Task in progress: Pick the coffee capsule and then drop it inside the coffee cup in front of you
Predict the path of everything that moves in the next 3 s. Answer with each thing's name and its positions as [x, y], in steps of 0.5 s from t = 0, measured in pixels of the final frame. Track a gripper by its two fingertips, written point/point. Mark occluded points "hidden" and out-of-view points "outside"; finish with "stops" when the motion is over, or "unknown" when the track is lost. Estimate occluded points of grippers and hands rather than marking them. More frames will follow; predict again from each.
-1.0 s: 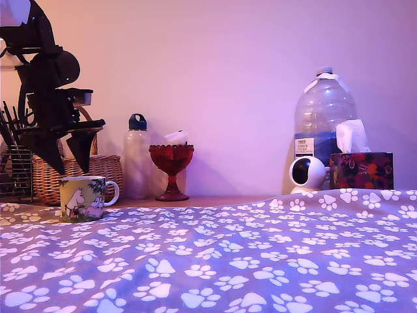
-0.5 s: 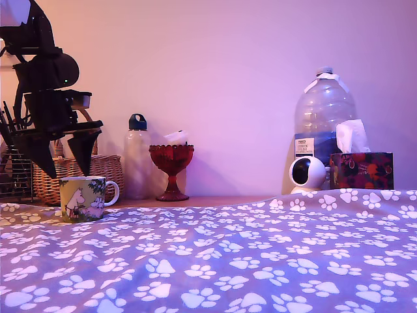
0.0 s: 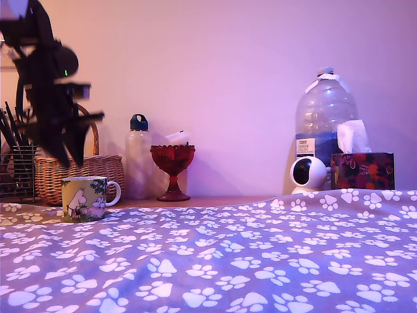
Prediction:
gripper: [69, 168]/[80, 167] [71, 98]/[71, 98] [63, 71]/[63, 71] [35, 88]/[35, 88] outside outside outside

